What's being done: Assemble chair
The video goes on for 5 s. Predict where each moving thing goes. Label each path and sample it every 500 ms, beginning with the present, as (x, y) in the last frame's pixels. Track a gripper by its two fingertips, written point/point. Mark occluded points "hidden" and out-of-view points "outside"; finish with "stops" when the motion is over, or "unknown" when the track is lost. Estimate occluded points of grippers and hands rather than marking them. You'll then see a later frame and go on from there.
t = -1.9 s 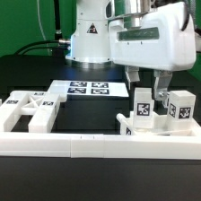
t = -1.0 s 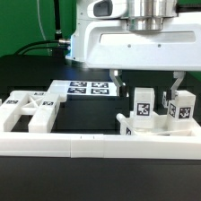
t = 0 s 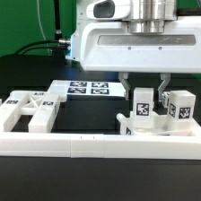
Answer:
gripper: (135, 99)/(153, 100) (137, 98)/(151, 100) (139, 98)/(149, 101) (132, 97)/(154, 103) (125, 98)/(160, 102) (121, 101)/(163, 102) (124, 101)/(164, 100) (135, 101)/(152, 100) (134, 100)/(153, 101) (135, 99)/(149, 101) (135, 98)/(146, 101)

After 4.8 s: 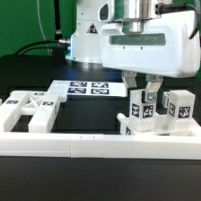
white chair leg: (142, 110) (142, 110) (142, 110) (142, 110) (139, 110) (136, 110) (140, 110) (142, 110) (142, 110) stops
white chair seat: (159, 129) (158, 129) (158, 128) (158, 128) (156, 128) (151, 129) (155, 129) (160, 129) (162, 129) stops
white chair leg: (181, 110) (180, 110) (180, 111) (180, 111) (179, 111) (175, 112) (179, 111) (182, 111) (184, 112) stops
gripper: (135, 98)/(146, 101) (128, 97)/(154, 103) (123, 98)/(161, 102) (120, 99)/(162, 101) (117, 101)/(154, 100) (126, 100)/(144, 100) (132, 99)/(151, 100) (134, 99)/(150, 101) (139, 98)/(147, 101) (139, 98)/(150, 103) (136, 100)/(164, 105)

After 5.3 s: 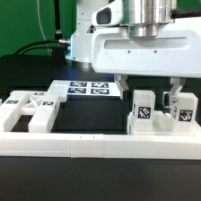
gripper: (130, 100)/(166, 104) (122, 102)/(163, 103) (127, 102)/(157, 103) (133, 102)/(151, 103) (136, 101)/(153, 104) (138, 101)/(149, 105) (137, 100)/(148, 106) (127, 99)/(158, 107) (115, 101)/(154, 106) (117, 99)/(158, 101) (131, 97)/(171, 97)

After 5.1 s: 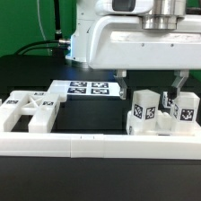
gripper: (130, 98)/(168, 97) (127, 100)/(160, 98) (136, 100)/(151, 99) (136, 100)/(153, 100) (136, 99)/(153, 101) (136, 98)/(151, 101) (138, 98)/(146, 102) (140, 98)/(143, 102) (139, 98)/(139, 102) (133, 95)/(145, 105) (128, 95)/(159, 103)

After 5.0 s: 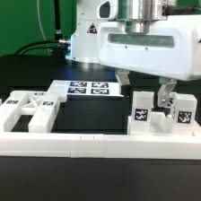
white chair leg: (142, 113) (142, 113) (142, 113) (142, 113) (142, 113) (142, 113) (142, 113) (142, 113) (142, 114) (141, 113) (136, 102)
white chair seat: (162, 130) (162, 130) (162, 130) (162, 130) (162, 130) (162, 130) (162, 130) (161, 130) (159, 130) (156, 129) (151, 119)
white chair leg: (184, 115) (184, 115) (184, 115) (184, 115) (184, 115) (184, 115) (184, 115) (183, 114) (182, 113) (180, 112) (176, 101)
gripper: (128, 95)/(159, 103) (124, 95)/(163, 100) (122, 93)/(163, 96) (118, 95)/(159, 97) (118, 97)/(157, 99) (113, 102)/(151, 103) (114, 106)/(152, 108) (114, 120)/(150, 122) (113, 128)/(147, 131) (121, 129)/(139, 130) (115, 116)/(133, 117)

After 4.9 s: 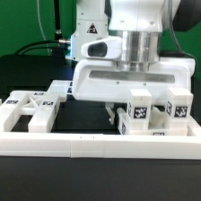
white chair leg: (139, 110) (123, 69) (112, 84) (98, 90) (87, 98) (85, 109) (83, 116) stops
white chair seat: (153, 126) (140, 90) (131, 94) (118, 90) (108, 88) (108, 93) (107, 97) stops
white chair leg: (178, 109) (166, 68) (155, 80) (140, 89) (126, 99) (121, 113) (117, 121) stops
gripper: (118, 123)/(136, 124) (104, 89)/(123, 90) (96, 88)/(114, 89) (89, 86)/(106, 88) (82, 74)/(98, 78) (82, 83)/(100, 88) (68, 84)/(100, 93) (64, 79)/(97, 88) (61, 82)/(96, 89) (71, 86)/(105, 93) (38, 89)/(75, 90)

